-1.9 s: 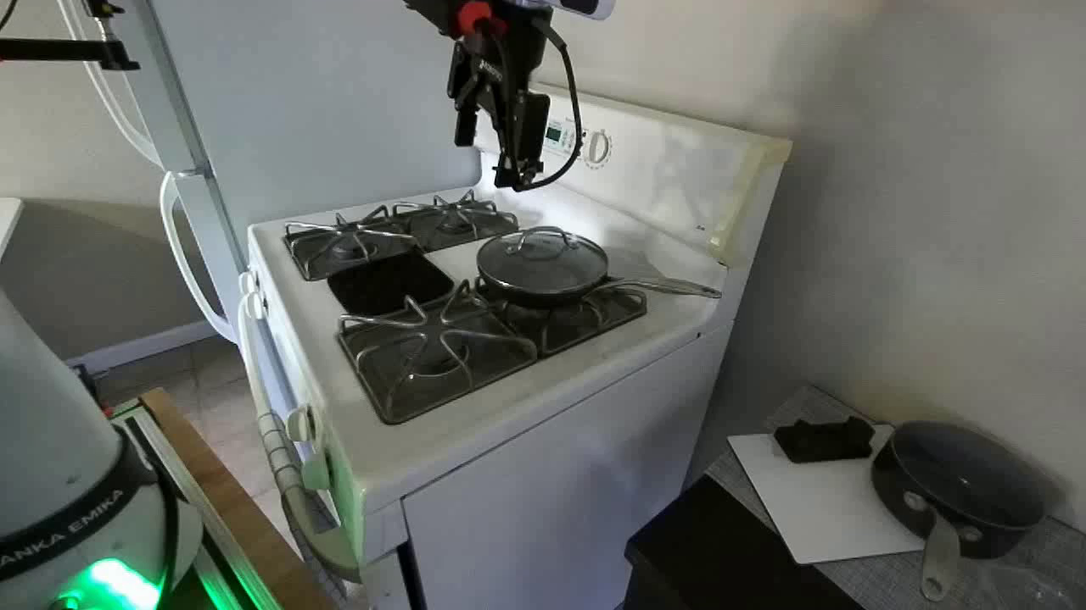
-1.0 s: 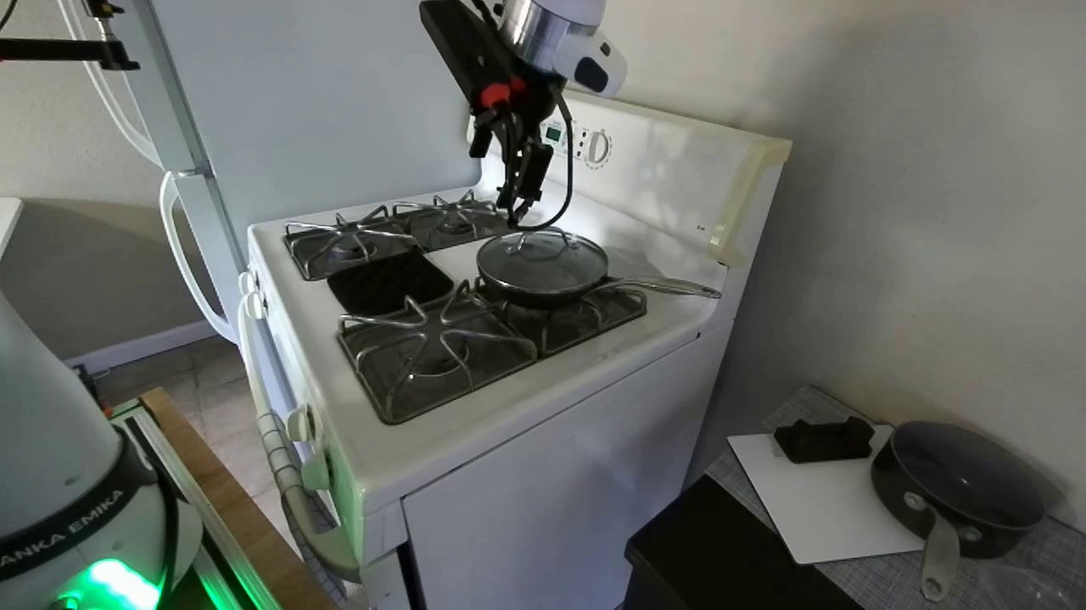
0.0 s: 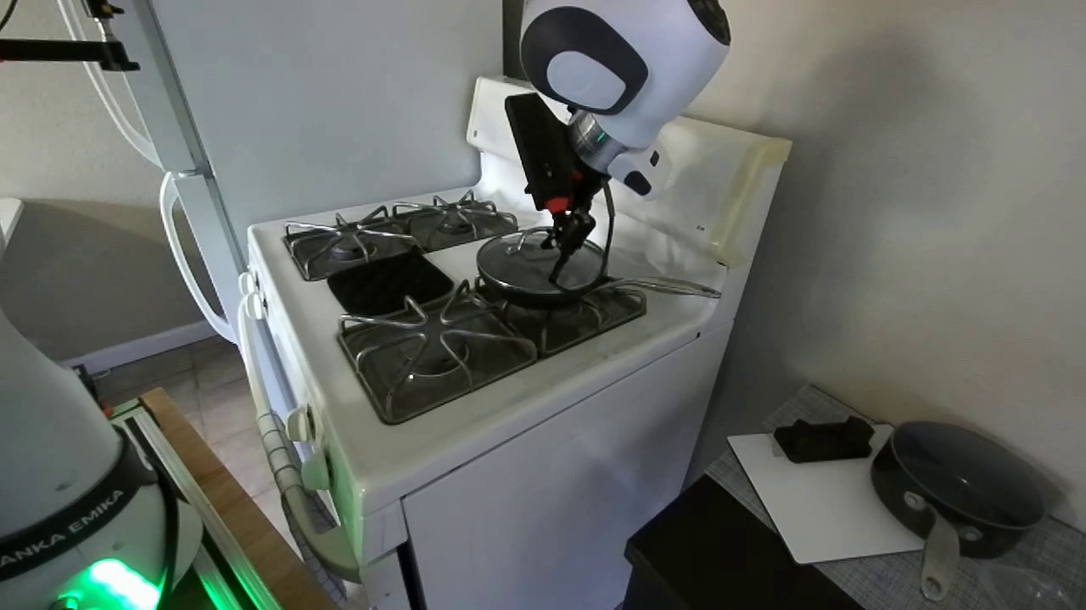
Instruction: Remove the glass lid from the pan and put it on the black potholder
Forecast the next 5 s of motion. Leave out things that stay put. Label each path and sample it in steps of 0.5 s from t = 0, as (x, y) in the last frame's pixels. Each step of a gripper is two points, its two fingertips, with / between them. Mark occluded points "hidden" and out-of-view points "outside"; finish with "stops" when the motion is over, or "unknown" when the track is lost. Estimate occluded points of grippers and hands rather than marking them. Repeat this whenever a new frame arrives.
gripper: (546, 249)/(530, 199) (544, 247)/(531, 199) (541, 238)/(535, 215) (547, 245)/(539, 213) (549, 244)/(540, 213) (546, 238)/(545, 234) (544, 236)/(544, 236) (542, 236)/(542, 236) (540, 234)/(540, 234) (538, 229)/(538, 229) (529, 220)/(529, 220)

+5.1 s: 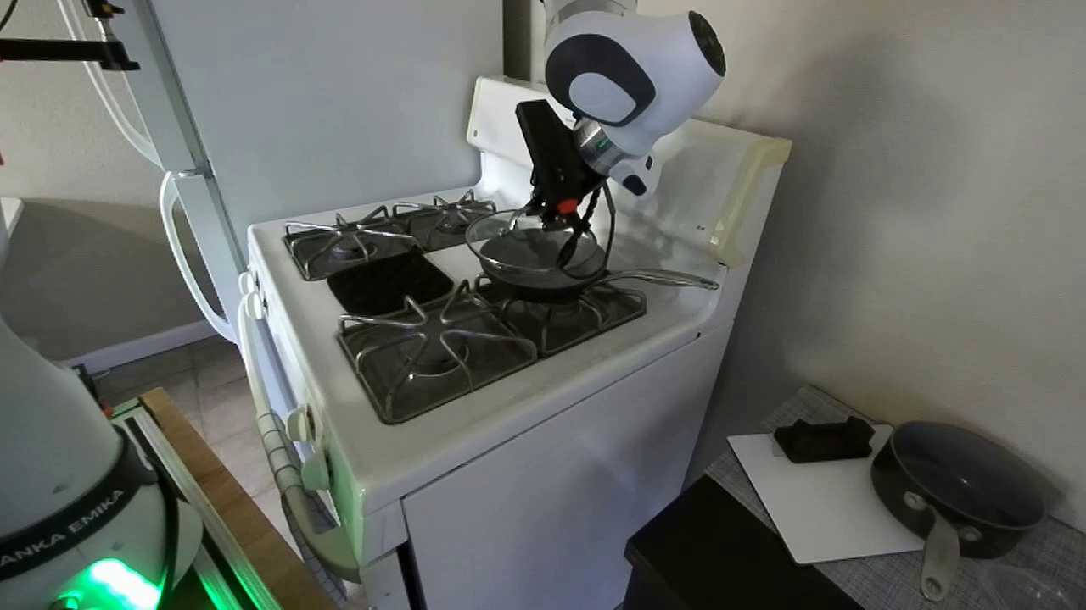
glass lid: (533, 241) (513, 232) (470, 237) (418, 243) (392, 249) (374, 255) (365, 258) (369, 261) (377, 264) stops
gripper: (528, 218)/(528, 218) (509, 210)/(509, 210) (463, 214)/(463, 214) (416, 217)/(416, 217) (374, 229)/(374, 229) (363, 234)/(363, 234) (357, 234)/(357, 234) (359, 240)/(359, 240) (368, 246)/(368, 246) (375, 247)/(375, 247) (377, 249)/(377, 249)

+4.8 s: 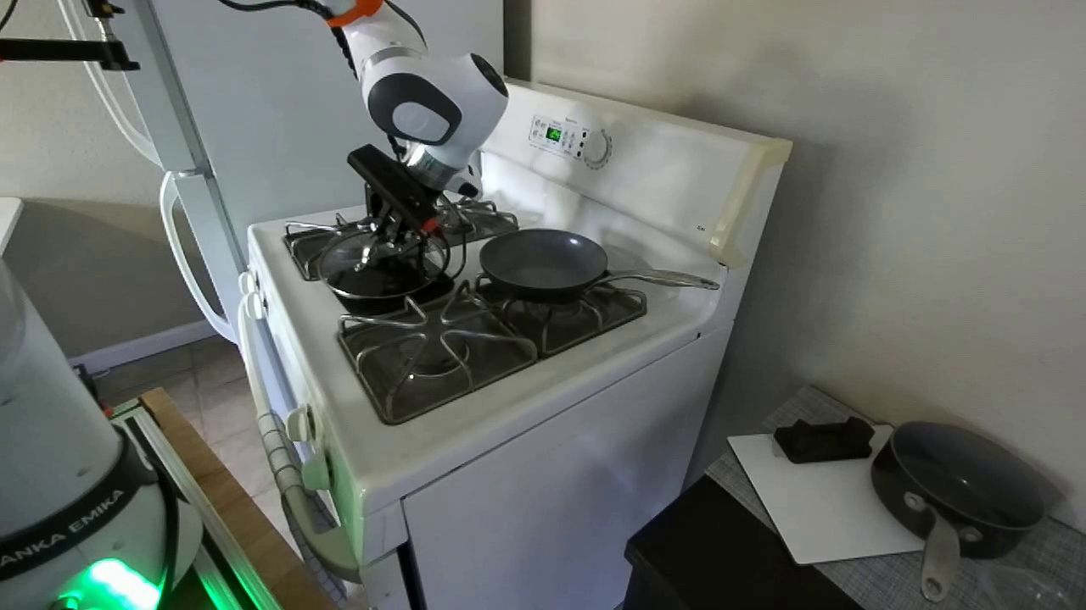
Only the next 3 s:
gripper: (376, 247)/(376, 247) (378, 250)/(378, 250) (379, 253)/(379, 253) (384, 257)/(375, 251) (403, 257)/(367, 233) (424, 231)/(376, 206) (427, 172)/(372, 150)

